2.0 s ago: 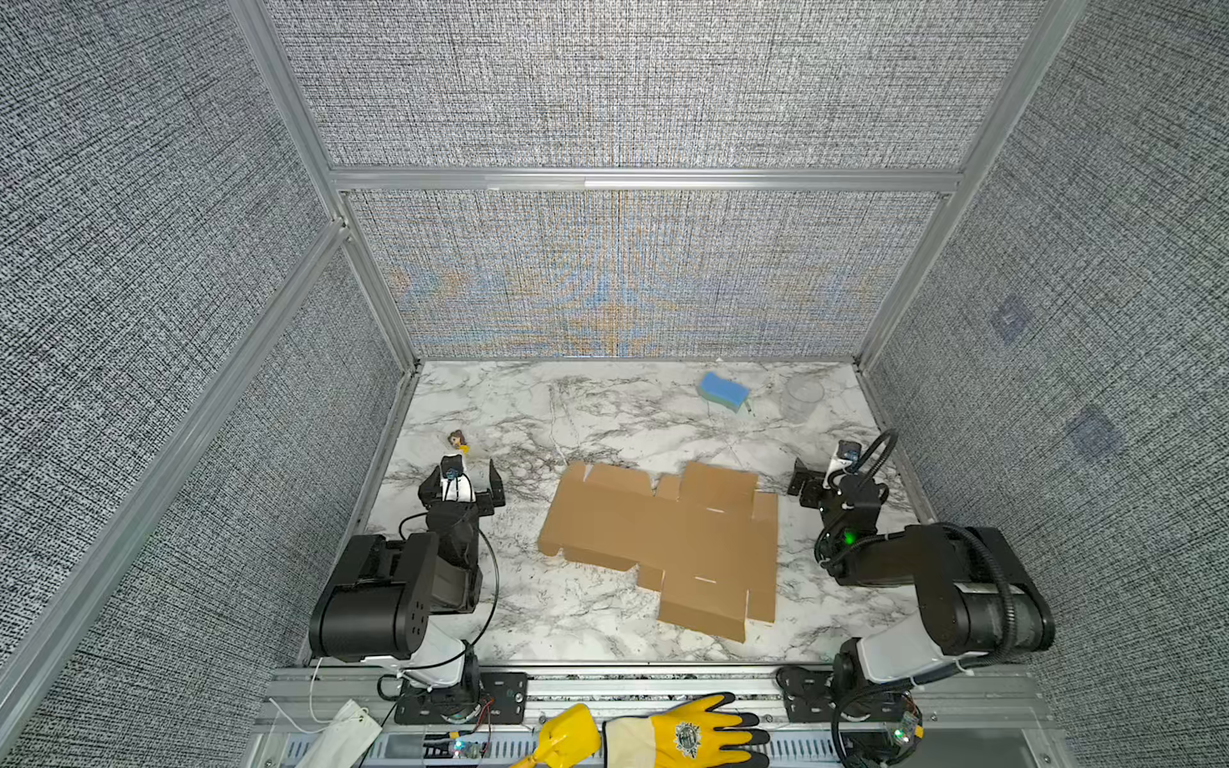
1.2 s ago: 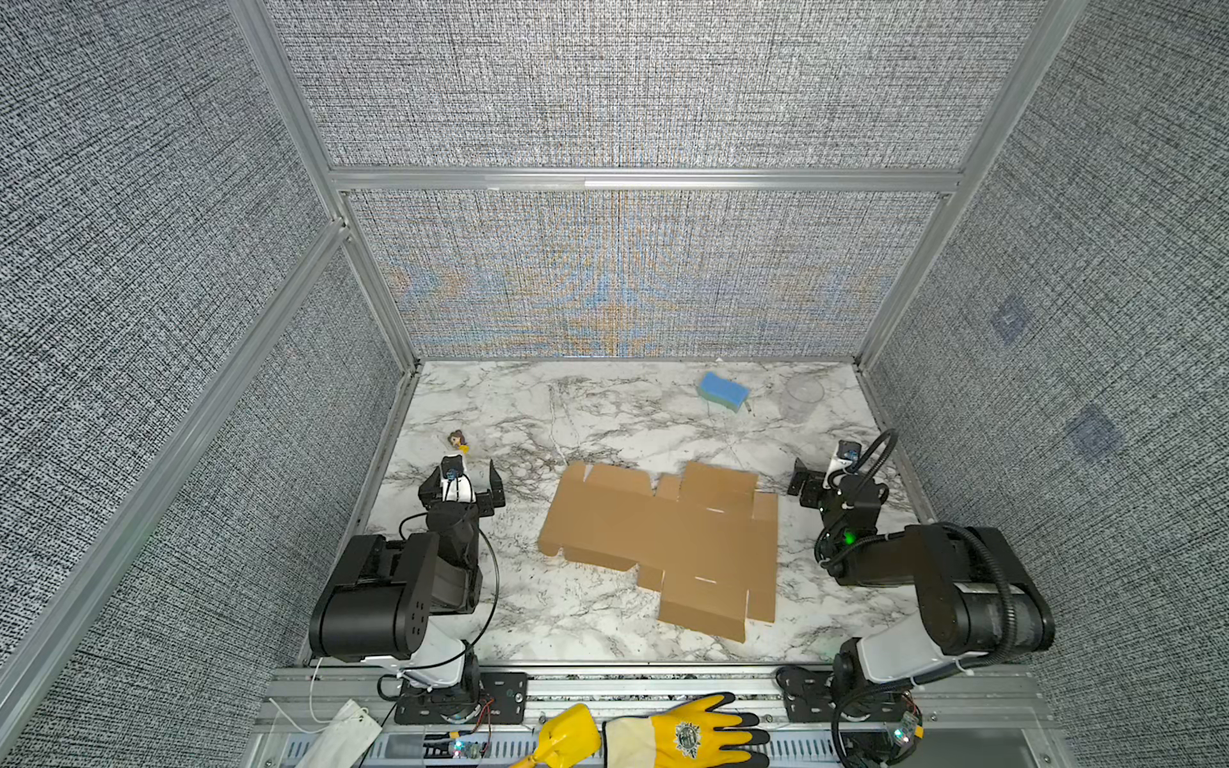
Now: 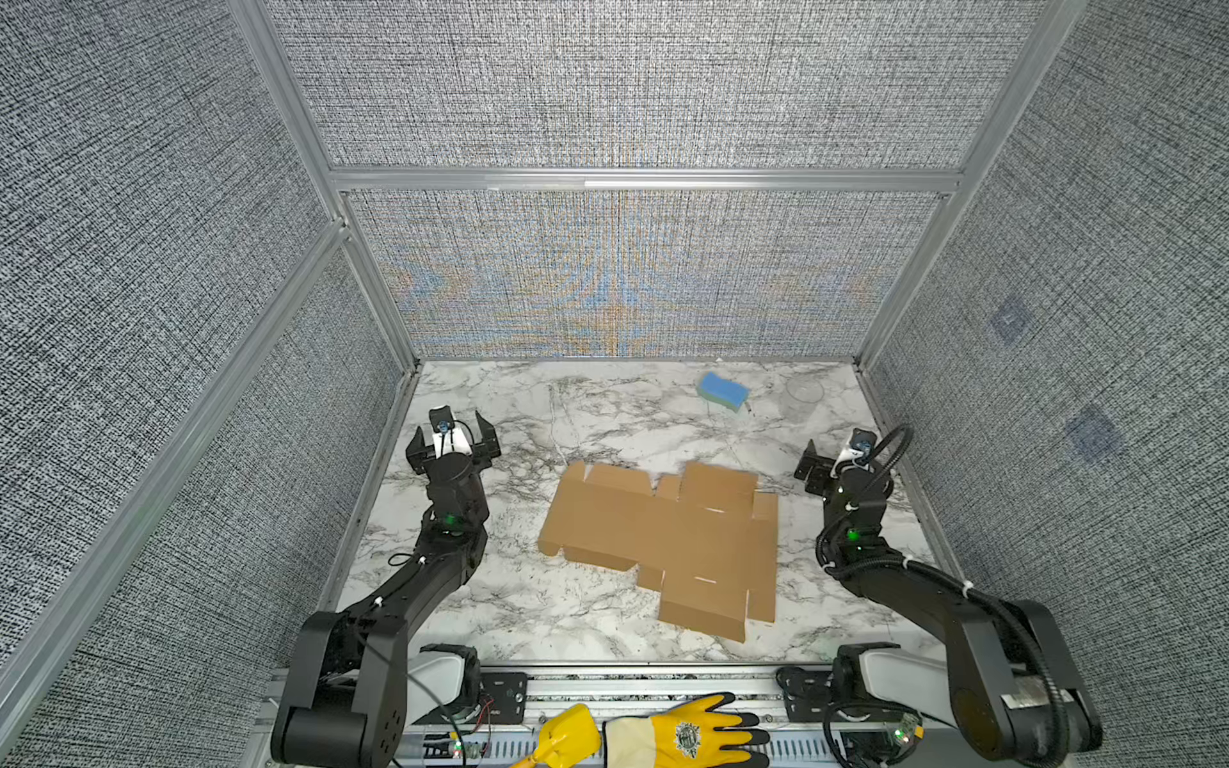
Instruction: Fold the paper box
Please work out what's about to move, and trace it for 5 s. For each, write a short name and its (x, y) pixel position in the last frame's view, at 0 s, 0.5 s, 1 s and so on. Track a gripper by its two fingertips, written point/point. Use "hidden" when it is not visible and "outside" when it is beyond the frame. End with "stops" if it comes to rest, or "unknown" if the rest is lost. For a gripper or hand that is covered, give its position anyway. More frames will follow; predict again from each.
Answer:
robot's left gripper: (422, 430)/(475, 416) (452, 408)/(504, 396) (543, 459)/(589, 463) (586, 478)/(629, 494) (589, 474)/(632, 490) (618, 429)/(659, 451) (659, 421)/(684, 457) (686, 417)/(696, 451) (694, 429)/(700, 452) (702, 444)/(704, 453) (702, 443)/(703, 444)
robot's right gripper: (813, 444)/(864, 457) (797, 417)/(846, 432) (754, 473)/(795, 485) (756, 533)/(785, 548) (753, 544)/(767, 553) (756, 526)/(756, 526) (759, 507)/(759, 507) (755, 509)/(755, 509) (755, 504)/(755, 504) (754, 501)/(754, 501) (754, 487)/(755, 487)

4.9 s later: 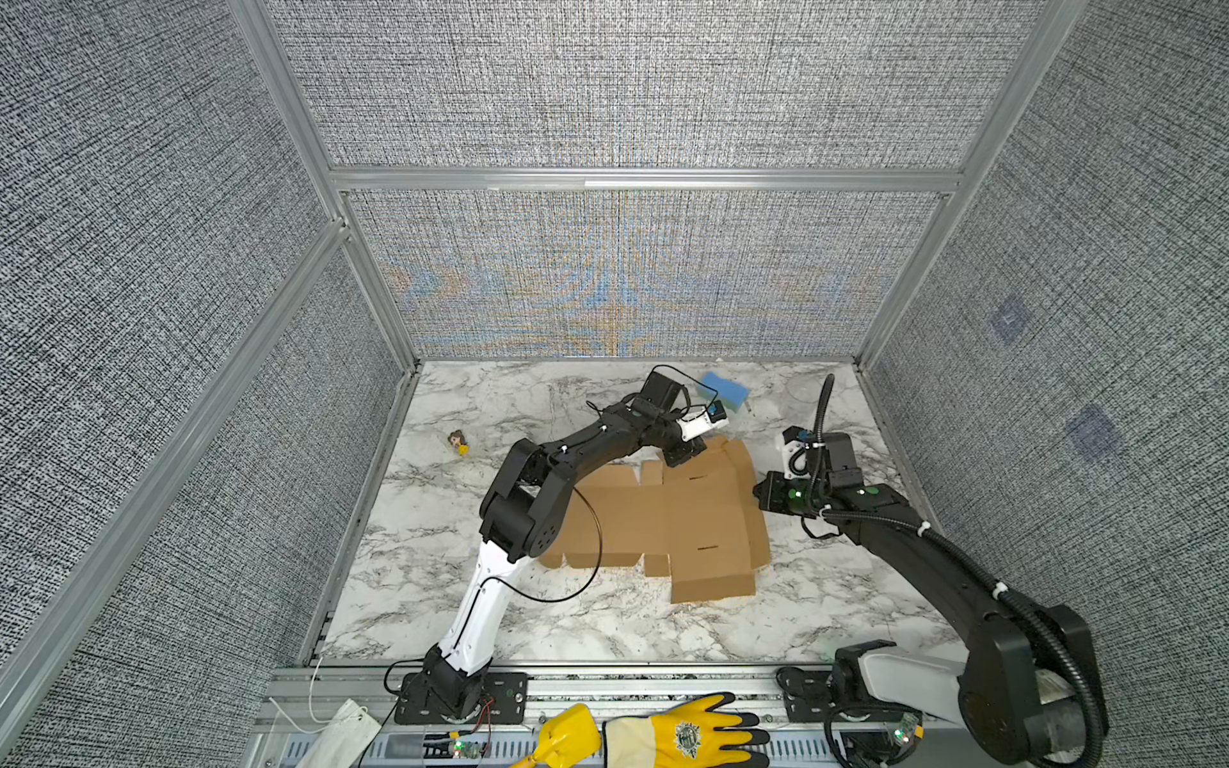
robot's left gripper: (704, 446)/(704, 447) (677, 426)/(678, 427) (618, 436)/(619, 437) (584, 435)/(585, 435) (583, 446)/(584, 446) (584, 450)/(585, 450) (583, 451)/(585, 451) (580, 453)/(581, 454) (577, 456)/(583, 457) (563, 435)/(589, 441) (547, 419)/(573, 421)
robot's right gripper: (754, 492)/(754, 492) (759, 441)/(777, 444) (768, 437)/(791, 442) (741, 431)/(764, 435) (720, 420)/(741, 417) (707, 417)/(721, 410) (703, 420)/(708, 418) (702, 430)/(703, 430) (701, 427)/(701, 427) (706, 434)/(706, 434) (699, 442)/(699, 442)

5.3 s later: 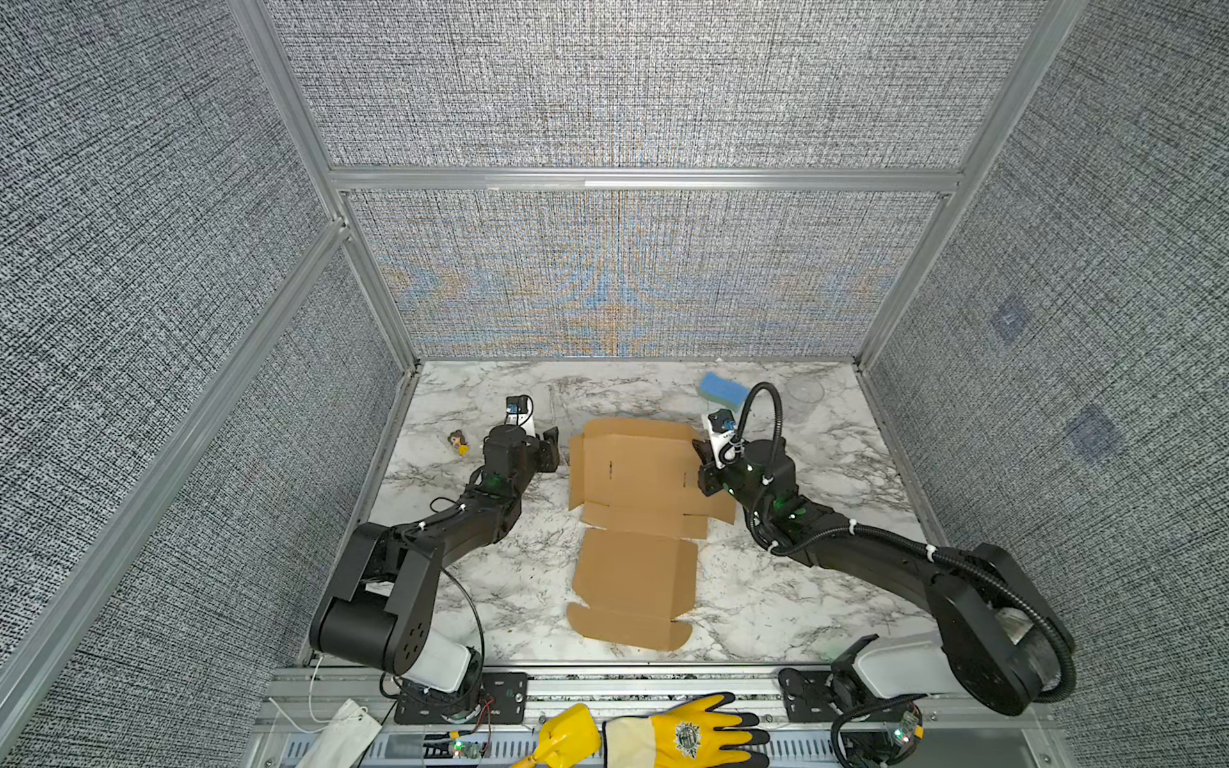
brown cardboard box blank: (641, 524) (643, 518) (653, 527) (663, 543) (664, 564) (662, 533) (659, 501) (669, 498) stops
robot's left gripper: (532, 430)/(557, 429) (549, 451)/(571, 452) (577, 456)/(594, 461) (582, 459)/(598, 466) (578, 442)/(594, 449) (584, 385)/(602, 394) (604, 384)/(618, 397) (614, 390)/(626, 403) (638, 402)/(649, 415) (643, 408)/(648, 414) (636, 413)/(640, 418)
robot's right gripper: (695, 442)/(695, 442) (694, 437)/(694, 437) (692, 438)/(692, 438) (691, 448)/(691, 448) (696, 463)/(696, 463) (686, 424)/(686, 424) (676, 407)/(677, 407) stops

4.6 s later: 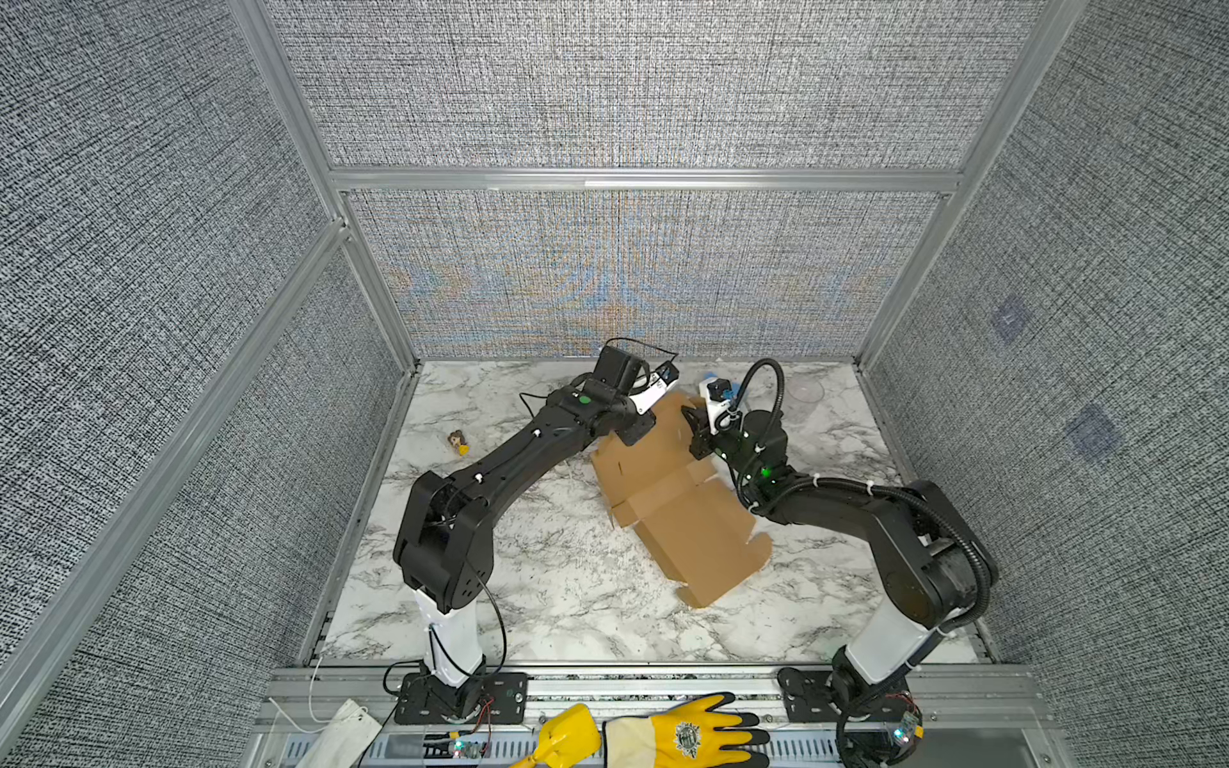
robot's right gripper: (684, 407)/(684, 407) (684, 407)/(684, 407) (679, 411)/(704, 399) (720, 400)/(745, 397) (703, 404)/(724, 403) (674, 422)/(693, 418) (711, 418)/(728, 418) (686, 403)/(701, 403) (702, 430)/(716, 430) (707, 423)/(718, 419) (691, 415)/(701, 409)

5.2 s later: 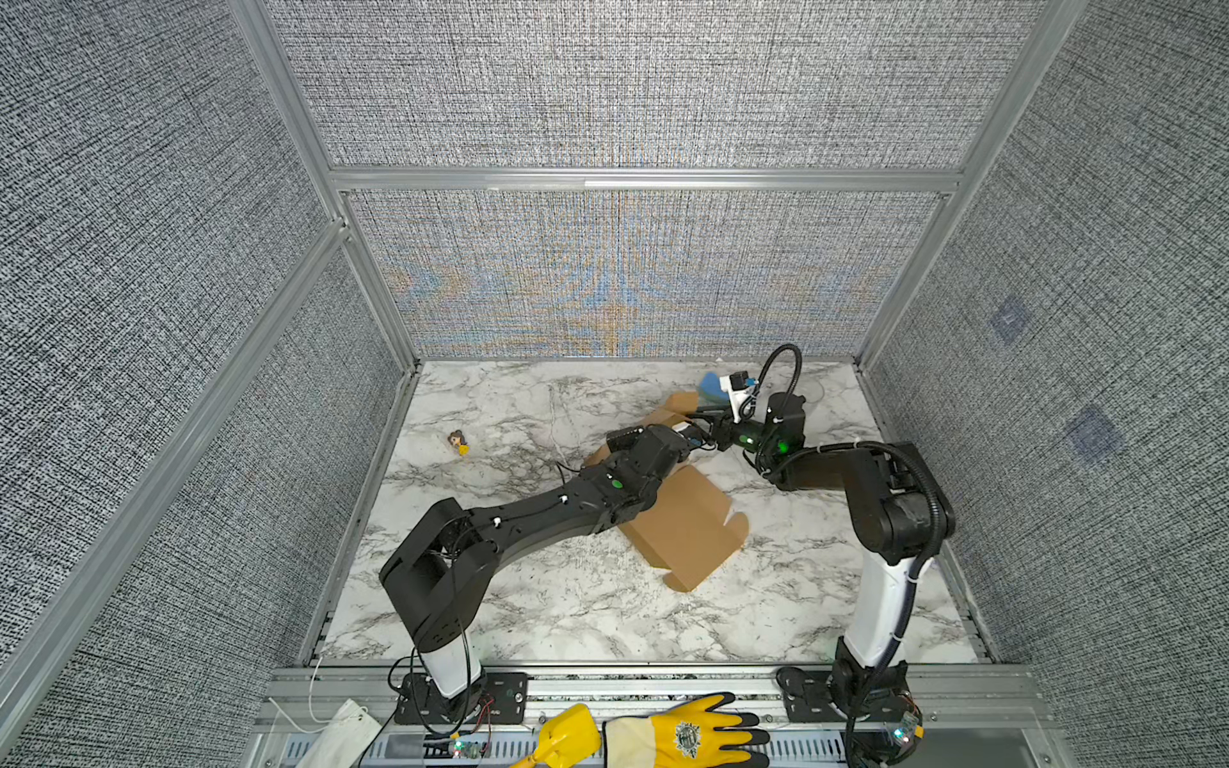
robot's right gripper: (687, 416)/(696, 410) (685, 418)/(690, 416) (692, 414)/(692, 414) (699, 418)/(699, 418) (707, 426)/(715, 424) (704, 447)/(718, 449) (676, 454)/(692, 457) (666, 457)/(683, 459) (656, 459)/(668, 459) (656, 471)/(668, 469) (663, 469)/(675, 471)

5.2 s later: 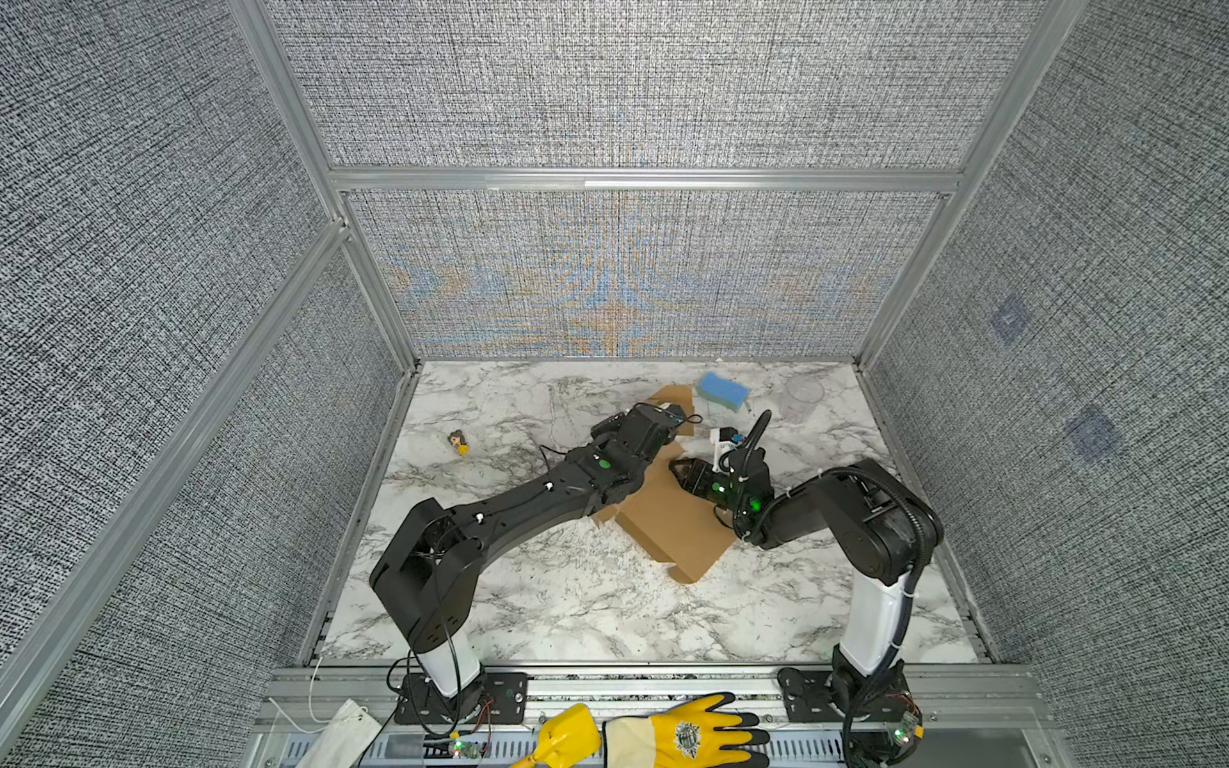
robot's right gripper: (670, 464)/(682, 469) (675, 449)/(686, 458) (670, 440)/(680, 449) (664, 437)/(674, 442) (660, 449)/(669, 450) (680, 442)/(691, 446) (675, 432)/(685, 437) (675, 423)/(683, 429) (683, 428)/(696, 426) (678, 429)/(692, 423) (665, 441)/(676, 435)

